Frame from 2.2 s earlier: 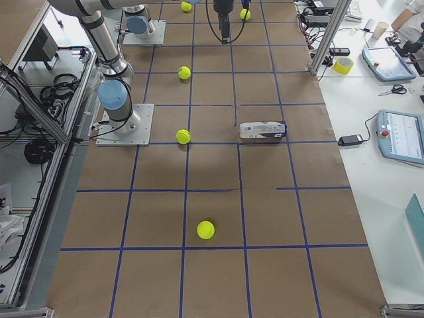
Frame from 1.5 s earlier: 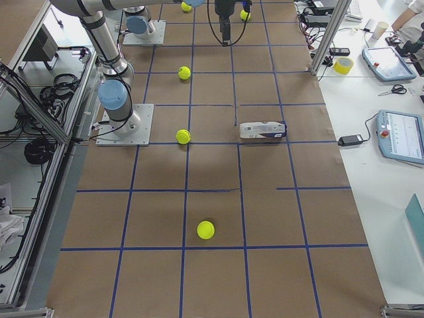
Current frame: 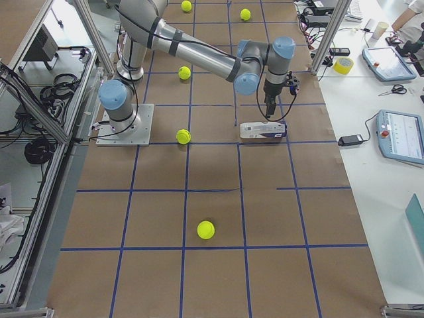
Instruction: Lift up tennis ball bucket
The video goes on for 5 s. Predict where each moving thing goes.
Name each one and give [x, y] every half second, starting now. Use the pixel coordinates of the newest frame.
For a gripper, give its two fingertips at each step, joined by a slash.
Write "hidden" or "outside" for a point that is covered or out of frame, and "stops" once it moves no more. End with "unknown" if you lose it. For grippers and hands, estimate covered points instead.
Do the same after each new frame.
white tennis ball can: [263, 130] [263, 130] [263, 130] [263, 130] [263, 130] [263, 130] [264, 125] [268, 114] [267, 90] [264, 69] [257, 59]
robot's right gripper: [266, 103]/[267, 117] [269, 116]/[270, 130] [265, 122]/[266, 136] [262, 124]/[264, 138] [261, 125]/[264, 139] [261, 126]/[264, 139] [261, 128]/[264, 138] [265, 117]/[269, 127] [265, 86]/[270, 95] [261, 68]/[266, 75] [252, 60]/[261, 66]

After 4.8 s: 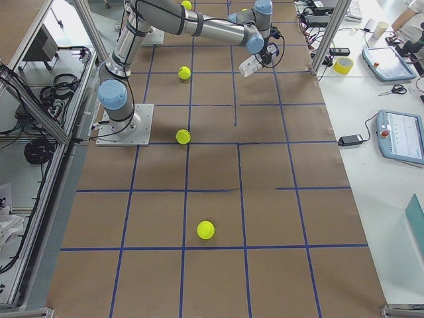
white tennis ball can: [259, 60] [253, 58] [247, 58] [244, 61] stops
robot's left gripper: outside outside outside outside outside outside outside outside [242, 11]/[245, 14] [248, 26]/[251, 26] [248, 37]/[251, 35]
robot's right gripper: [255, 61]/[263, 68] [247, 58]/[259, 62] [241, 59]/[253, 58] [236, 62]/[248, 60] [236, 64]/[249, 62] [234, 59]/[249, 57] [238, 47]/[254, 48] [239, 39]/[257, 44] [234, 48]/[250, 57] [230, 54]/[243, 67] [229, 49]/[234, 64]

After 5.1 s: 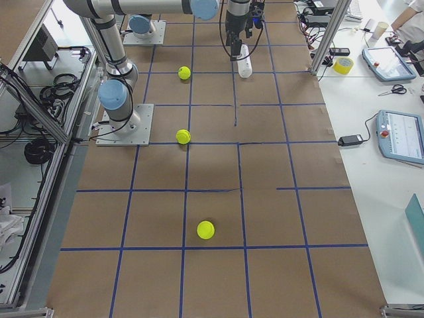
white tennis ball can: [244, 61] [244, 61] [244, 61] [244, 62] [245, 60] [247, 54] [250, 48] [253, 41] stops
robot's left gripper: [248, 39]/[250, 37] [245, 45]/[248, 43] [243, 48]/[245, 46] [242, 50]/[244, 48] [243, 50]/[244, 50] [249, 42]/[249, 42] [257, 32]/[257, 32] [257, 28]/[257, 28] [256, 31]/[256, 31] [253, 25]/[258, 29] [250, 5]/[253, 12]
robot's right gripper: [228, 46]/[232, 60] [228, 37]/[228, 50] [228, 37]/[227, 50] [227, 39]/[226, 51] [227, 41]/[226, 53] stops

